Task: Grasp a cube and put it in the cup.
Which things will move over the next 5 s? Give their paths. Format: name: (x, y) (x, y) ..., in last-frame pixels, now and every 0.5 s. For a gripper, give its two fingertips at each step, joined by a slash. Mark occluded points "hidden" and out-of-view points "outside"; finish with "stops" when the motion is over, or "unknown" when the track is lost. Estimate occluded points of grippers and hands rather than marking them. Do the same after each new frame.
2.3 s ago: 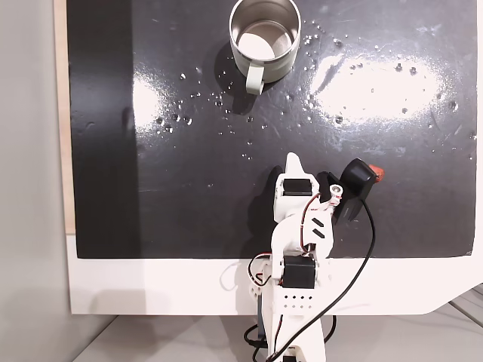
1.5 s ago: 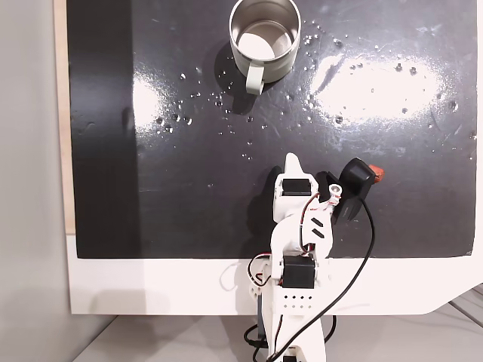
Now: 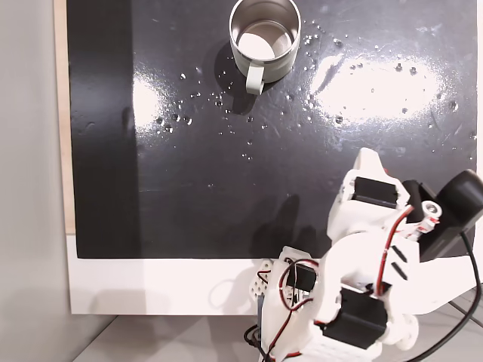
gripper: (366, 150)/(366, 150) (397, 153)/(397, 153) (391, 161)/(391, 161) (382, 177)/(382, 177) (378, 185)/(378, 185) (390, 183)/(390, 183) (385, 187)/(399, 154) (378, 188)/(392, 154) (366, 188)/(379, 157) (355, 196)/(366, 165) (355, 203)/(365, 173)

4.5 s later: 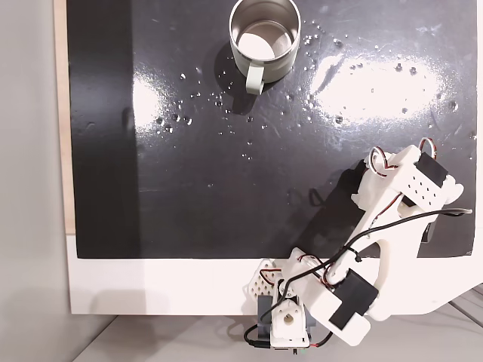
small red cube: hidden (372, 179) (370, 191) (370, 201) (372, 193) hidden hidden hidden hidden hidden hidden
gripper: (355, 196)/(366, 165) (355, 203)/(365, 173) (360, 207)/(369, 182) (361, 209)/(365, 199) (363, 198)/(367, 188) (355, 182)/(360, 170) (348, 172)/(353, 159) (327, 139)/(330, 125) (291, 104)/(294, 89) (271, 74)/(275, 59) (245, 40)/(247, 25)

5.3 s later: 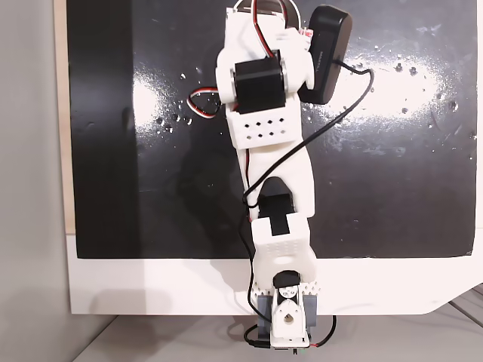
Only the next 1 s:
gripper: (244, 38)/(245, 25) (249, 36)/outside (245, 39)/outside

